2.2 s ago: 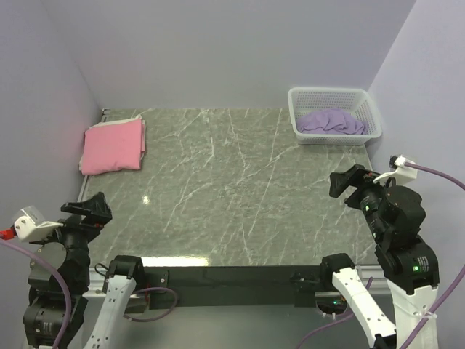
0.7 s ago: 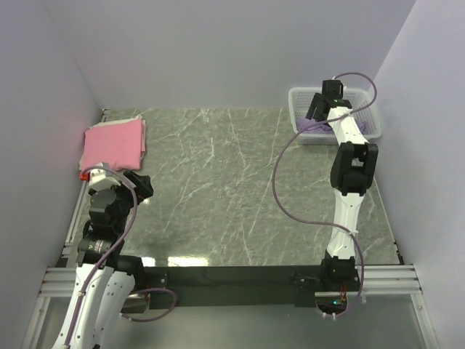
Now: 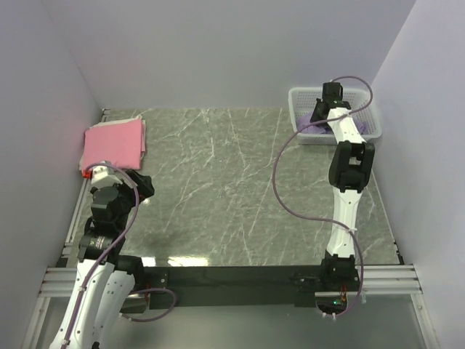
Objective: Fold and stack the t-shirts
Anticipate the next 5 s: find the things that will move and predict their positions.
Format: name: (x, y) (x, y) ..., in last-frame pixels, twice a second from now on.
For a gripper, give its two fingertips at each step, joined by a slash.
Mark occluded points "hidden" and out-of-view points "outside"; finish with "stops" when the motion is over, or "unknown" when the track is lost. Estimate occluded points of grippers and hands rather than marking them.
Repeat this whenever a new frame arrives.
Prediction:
purple t-shirt: (331, 123) (315, 100) (240, 150) (246, 221) (246, 221) (246, 221) (246, 221) (245, 220) (236, 218) (225, 214) (214, 207)
robot's left gripper: (126, 187)/(149, 177) (126, 187)/(148, 176) (128, 186)/(150, 177) (156, 192)/(176, 187) (196, 232)/(212, 227) (205, 247)/(219, 242) (215, 242)/(217, 242) (197, 209)/(197, 209) (175, 190)/(175, 190) (154, 170)/(154, 170) (147, 180)/(147, 180)
robot's right gripper: (314, 124)/(314, 124) (307, 46)/(307, 46) (268, 90)/(268, 90) (299, 174)/(317, 183) (290, 182)/(308, 189) (289, 183)/(306, 189) (288, 184)/(306, 190) (285, 187)/(301, 193) (278, 195)/(294, 201) (307, 180)/(307, 180) (317, 183)/(325, 193)

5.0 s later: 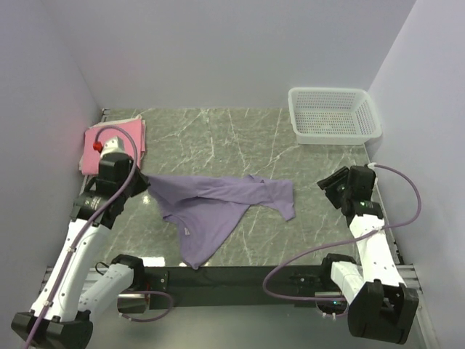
purple t-shirt: (214, 207) (214, 207) (214, 207) (215, 207) (218, 206) (220, 208) (220, 208) (220, 208) (220, 208) (215, 202) (191, 138)
robot's left gripper: (147, 177)/(147, 177) (149, 188)/(149, 188) (146, 187)/(146, 187) (144, 187)/(144, 187) (143, 187)/(143, 187) (150, 187)/(150, 187) (151, 187)/(151, 187) (151, 187)/(151, 187) (151, 187)/(151, 187) (148, 178)/(148, 178) (88, 52)/(88, 52)
robot's right gripper: (318, 182)/(326, 193) (282, 202)/(294, 204) (279, 215)/(288, 215) (285, 213)/(285, 213) (317, 178)/(317, 178) (313, 192)/(317, 198) (315, 203)/(323, 211) (312, 210)/(320, 217) (310, 206)/(316, 211) (313, 200)/(313, 200) (344, 84)/(344, 84)

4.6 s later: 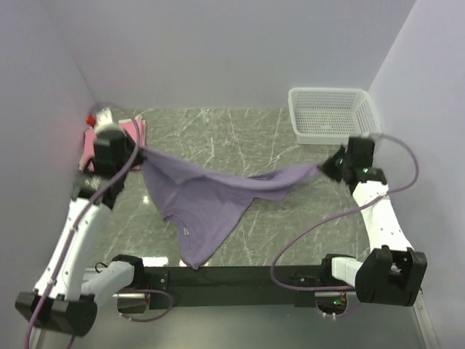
purple t-shirt: (211, 198) (191, 140) (200, 179) (221, 208) (236, 199) (237, 187) (237, 189) (237, 191) stops
robot's left gripper: (141, 149)/(141, 149) (62, 53)/(62, 53) outside (111, 88)/(111, 88) (162, 116)/(162, 116) (164, 118)/(164, 118) (162, 134)/(162, 134) (167, 157)/(167, 157) (169, 168)/(169, 168) (159, 178)/(174, 164) (154, 190)/(173, 177)
robot's right gripper: (318, 168)/(318, 168) (354, 79)/(354, 79) (408, 108)/(408, 108) (350, 126)/(350, 126) (326, 144)/(326, 144) (324, 138)/(324, 138) (324, 138)/(324, 138) (324, 140)/(324, 140) (324, 151)/(324, 151) (314, 150)/(325, 157) (233, 186)/(244, 185)

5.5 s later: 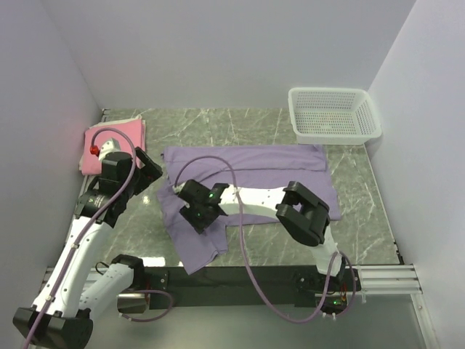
purple t-shirt: (237, 193) (237, 207) (237, 207) stops
robot's left gripper: (139, 183)/(160, 168) (134, 185)/(155, 169) (134, 184)/(156, 169) (147, 180)/(166, 170) (158, 178)/(176, 171) (159, 190)/(176, 183) (156, 201)/(173, 193) (156, 182)/(176, 174) (163, 179)/(183, 175) (164, 184)/(182, 180) (164, 184)/(182, 180)
robot's right gripper: (198, 231)/(206, 223) (202, 270)/(206, 259) (204, 246)/(210, 237) (299, 161)/(309, 164) (312, 153)/(318, 155) (317, 165)/(323, 168) (319, 185)/(325, 188) (325, 163)/(331, 166) (317, 162)/(323, 164) (311, 161)/(318, 162) (316, 165)/(319, 165)

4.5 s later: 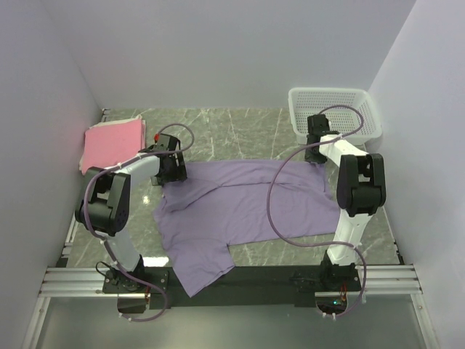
robot's left gripper: (164, 184)/(182, 180) (164, 184)/(181, 180) (167, 182)/(175, 179) (168, 181)/(173, 179) (167, 181)/(175, 178) (161, 182)/(179, 174) (173, 199)/(195, 195) (194, 193)/(205, 196) (194, 193)/(203, 196) (197, 192)/(197, 192) (188, 177)/(188, 177)
robot's right gripper: (312, 162)/(318, 163) (317, 165)/(318, 165) (327, 162)/(327, 162) (325, 158)/(325, 158) (335, 159)/(337, 162) (313, 148)/(319, 152) (254, 181)/(266, 183) (260, 185)/(274, 186) (264, 189)/(278, 191) stops

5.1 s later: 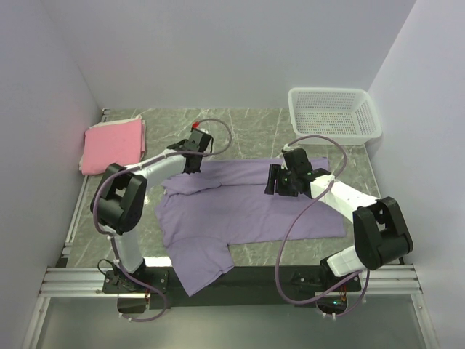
robot's left gripper: (189, 167)/(189, 167) (196, 179)/(203, 177) (201, 194)/(204, 194) (199, 191)/(204, 189) (200, 188)/(201, 187) (199, 189)/(199, 189) (208, 195)/(208, 195) (218, 205)/(220, 205) (202, 203)/(221, 195) (161, 206)/(180, 194) (168, 203)/(186, 193)
robot's right gripper: (266, 192)/(280, 193) (265, 192)/(278, 193) (264, 195)/(278, 196) (264, 195)/(277, 196) (264, 195)/(277, 196) (264, 195)/(277, 196) (264, 194)/(277, 195) (264, 194)/(277, 195) (263, 194)/(275, 196) (257, 194)/(268, 196) (235, 200)/(243, 203)

